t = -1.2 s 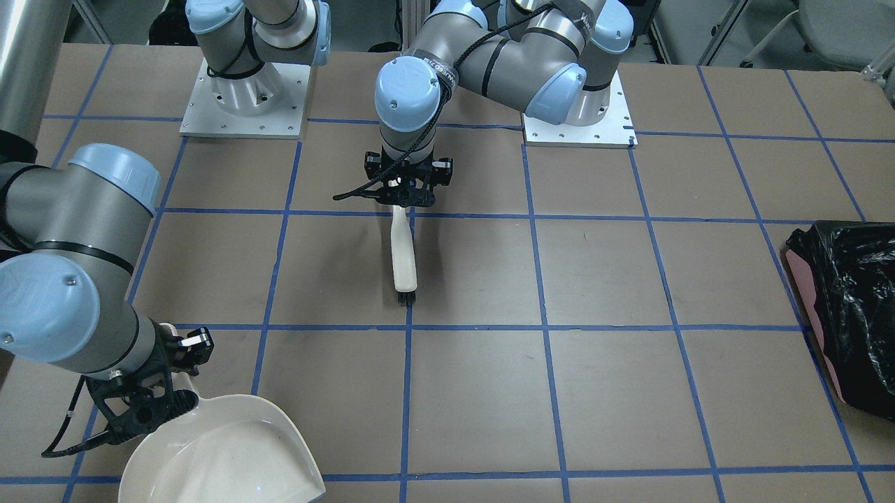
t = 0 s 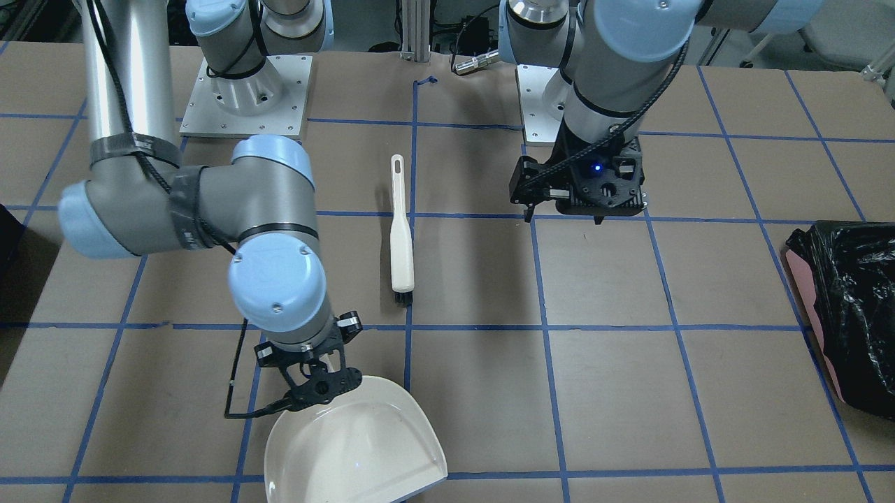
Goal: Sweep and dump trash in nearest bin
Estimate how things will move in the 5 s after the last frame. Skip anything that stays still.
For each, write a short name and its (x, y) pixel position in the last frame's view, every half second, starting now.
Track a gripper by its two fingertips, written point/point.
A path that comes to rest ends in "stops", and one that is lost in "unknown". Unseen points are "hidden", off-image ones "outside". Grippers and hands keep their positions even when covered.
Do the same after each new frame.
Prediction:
white dustpan: (350, 430) (374, 421) (398, 412) (404, 404) stops
robot's left gripper: (607, 214)/(543, 213) (627, 203)/(561, 196) (632, 196)/(566, 189) (625, 188)/(560, 180) (625, 186)/(560, 178) (624, 186)/(559, 177) (623, 186)/(558, 177) (622, 185)/(557, 177) (610, 185)/(546, 174) (632, 189)/(565, 180) (682, 192)/(612, 187)
robot's right gripper: (352, 341)/(332, 347) (383, 330)/(364, 335) (390, 317)/(371, 321) (401, 308)/(382, 311) (403, 309)/(384, 311) (403, 310)/(384, 312) (404, 312)/(385, 314) (405, 314)/(385, 315) (415, 314)/(374, 316) (395, 313)/(341, 313) (323, 290)/(253, 284)

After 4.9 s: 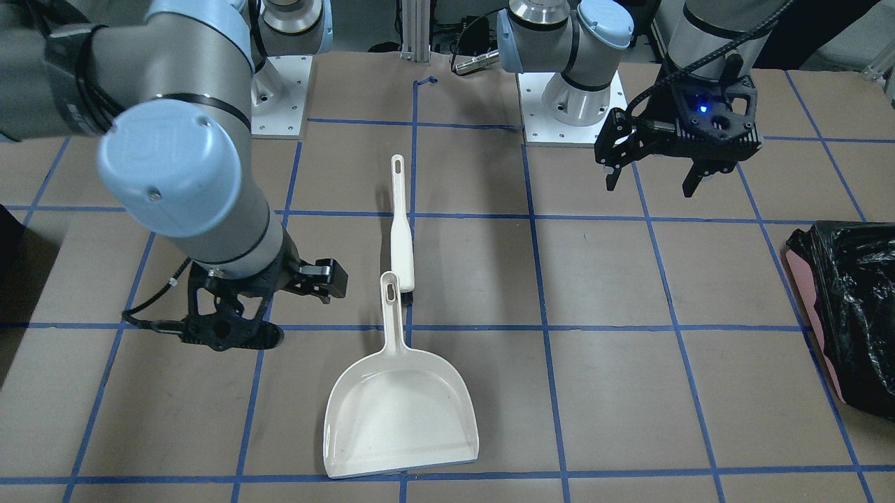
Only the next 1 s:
robot's right gripper: (332, 296)/(263, 290) (267, 227)/(195, 220) (249, 191)/(176, 185)

